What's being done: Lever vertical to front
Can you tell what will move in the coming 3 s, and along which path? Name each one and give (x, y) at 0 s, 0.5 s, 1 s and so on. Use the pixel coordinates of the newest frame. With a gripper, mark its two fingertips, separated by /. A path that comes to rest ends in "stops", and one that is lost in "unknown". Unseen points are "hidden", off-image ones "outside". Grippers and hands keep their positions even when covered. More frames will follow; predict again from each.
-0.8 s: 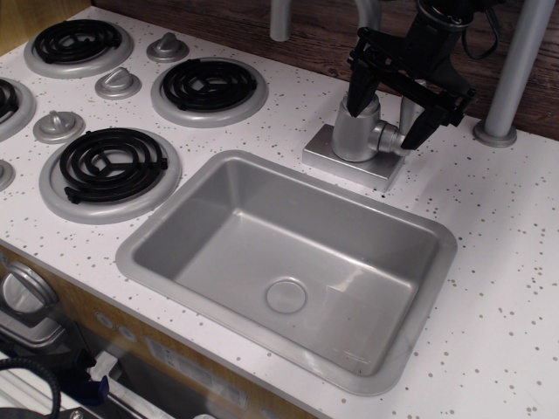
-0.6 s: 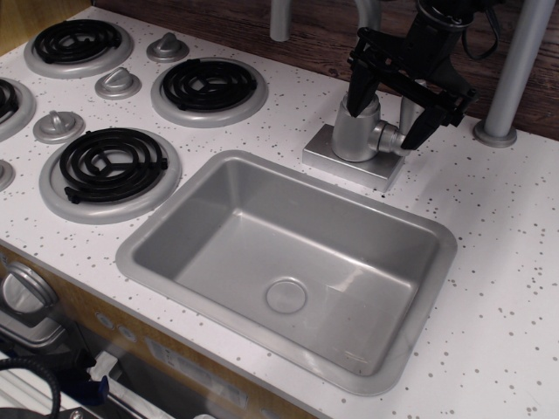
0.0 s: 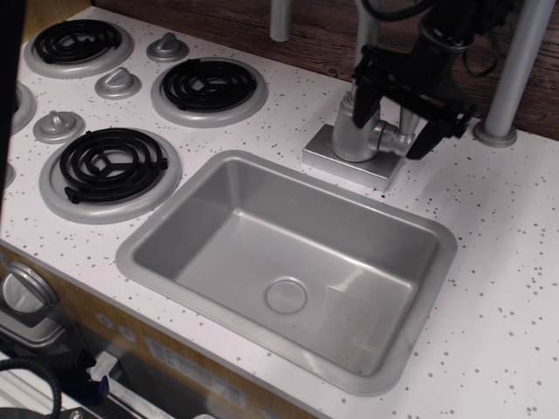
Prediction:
silver faucet lever: (408, 121) (408, 121) (408, 122) (405, 127) (397, 142) (394, 151) (390, 160)
black robot gripper: (359, 127)/(411, 159) (378, 99)/(428, 129) (392, 86)/(434, 111) (395, 103)/(424, 119) (379, 136)/(409, 150) (374, 150)/(404, 163) (369, 165)/(399, 177)

